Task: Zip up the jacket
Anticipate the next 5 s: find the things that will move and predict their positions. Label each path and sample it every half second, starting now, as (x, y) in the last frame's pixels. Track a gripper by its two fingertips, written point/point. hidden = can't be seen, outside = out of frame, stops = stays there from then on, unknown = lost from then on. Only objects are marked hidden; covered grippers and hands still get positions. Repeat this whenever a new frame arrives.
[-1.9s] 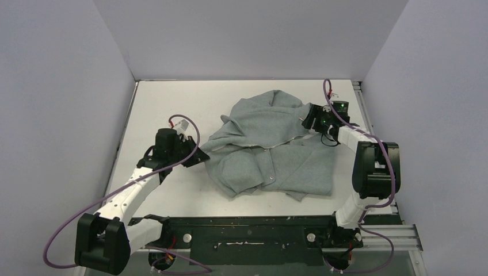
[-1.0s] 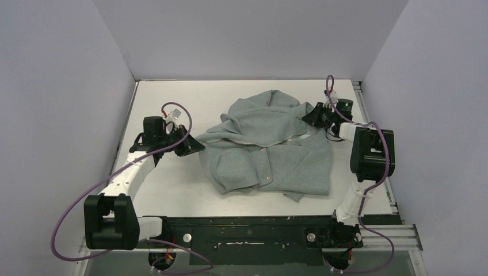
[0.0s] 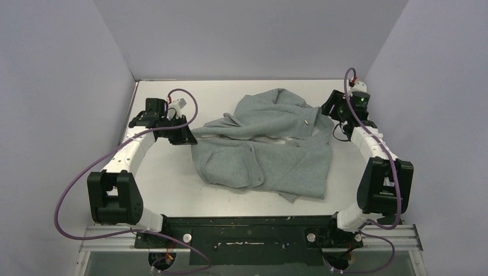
robot's left gripper: (196, 142)/(197, 142) (197, 142)/(197, 142) (197, 142)/(197, 142) (197, 143)/(197, 143) (198, 144)/(198, 143) (200, 144)/(200, 144) (200, 146)/(200, 146) (200, 145)/(200, 145) (201, 146)/(201, 146) (206, 144)/(206, 144) (206, 145)/(206, 145)
robot's right gripper: (323, 106)/(334, 109) (313, 134)/(325, 136) (319, 140)/(319, 140) (330, 144)/(332, 146) (335, 116)/(344, 119) (296, 138)/(304, 137) (296, 148)/(307, 145) (308, 142)/(308, 142) (317, 120)/(324, 121) (246, 138)/(251, 136) (225, 149)/(230, 147)

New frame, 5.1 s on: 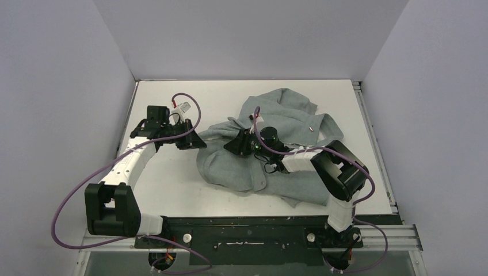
robot's right gripper: (225, 146)/(230, 145) (226, 132)/(231, 131) (222, 140)/(227, 139) (226, 142)/(228, 141) (228, 138)/(229, 136) (221, 140)/(221, 139) (219, 142)/(219, 142) (224, 141)/(224, 142) (222, 140)/(221, 140) (220, 139)/(220, 139) (224, 140)/(224, 140)

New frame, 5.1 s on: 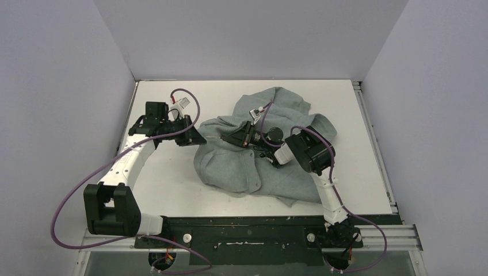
robot's left gripper: (206, 141)/(206, 141) (206, 141)/(206, 141) (206, 142)/(206, 142) (207, 142)/(207, 142) (207, 142)/(207, 142) (211, 144)/(211, 144) (221, 142)/(222, 142) (237, 129)/(237, 129) (218, 183)/(218, 183) (209, 169)/(209, 169) (208, 160)/(208, 160)
robot's right gripper: (224, 140)/(224, 140) (227, 135)/(227, 135) (225, 136)/(225, 136) (225, 134)/(225, 134) (226, 131)/(226, 131) (228, 137)/(231, 135) (233, 143)/(238, 141) (257, 137)/(264, 137) (299, 119)/(307, 122) (279, 137)/(287, 137) (240, 151)/(246, 148)

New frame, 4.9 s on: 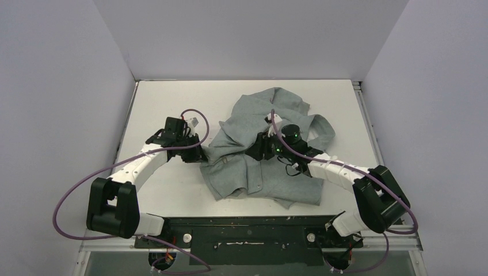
robot's right gripper: (247, 151)/(252, 149) (228, 158)/(233, 156) (224, 162)/(230, 161) (221, 160)/(226, 159) (221, 159)/(223, 159) (225, 162)/(225, 162) (228, 159)/(231, 158) (224, 162)/(228, 162) (221, 160)/(225, 161) (220, 160)/(224, 161) (227, 157)/(229, 158)

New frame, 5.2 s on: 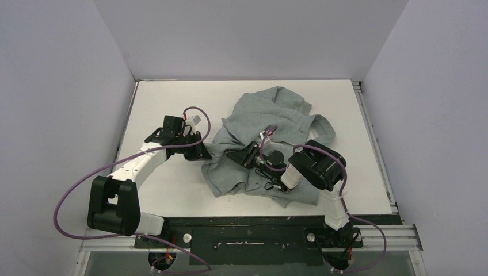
robot's right gripper: (227, 156)/(229, 156) (225, 154)/(227, 154) (224, 153)/(226, 154) (224, 153)/(226, 155) (225, 155)/(227, 156) (227, 151)/(229, 152) (228, 150)/(229, 151) (231, 152)/(231, 152) (234, 151)/(236, 152) (245, 137)/(253, 135) (284, 132)/(306, 129)

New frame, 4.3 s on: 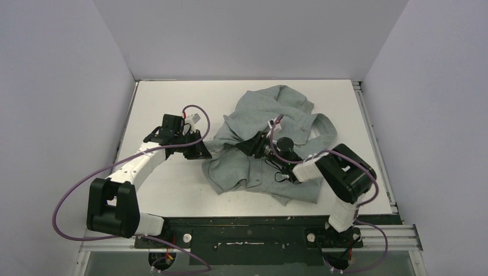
robot's left gripper: (211, 157)/(211, 157) (211, 153)/(211, 153) (211, 154)/(211, 154) (210, 153)/(210, 153) (209, 154)/(209, 154) (209, 154)/(209, 154) (209, 154)/(209, 154) (209, 154)/(209, 154) (208, 155)/(208, 155) (202, 160)/(202, 160) (199, 162)/(199, 162)
robot's right gripper: (236, 146)/(240, 146) (267, 132)/(284, 129) (260, 145)/(279, 138) (230, 162)/(238, 157) (231, 148)/(238, 145) (225, 131)/(232, 127) (230, 139)/(237, 133) (231, 147)/(235, 142) (227, 146)/(231, 139) (224, 146)/(228, 138) (224, 151)/(228, 144)

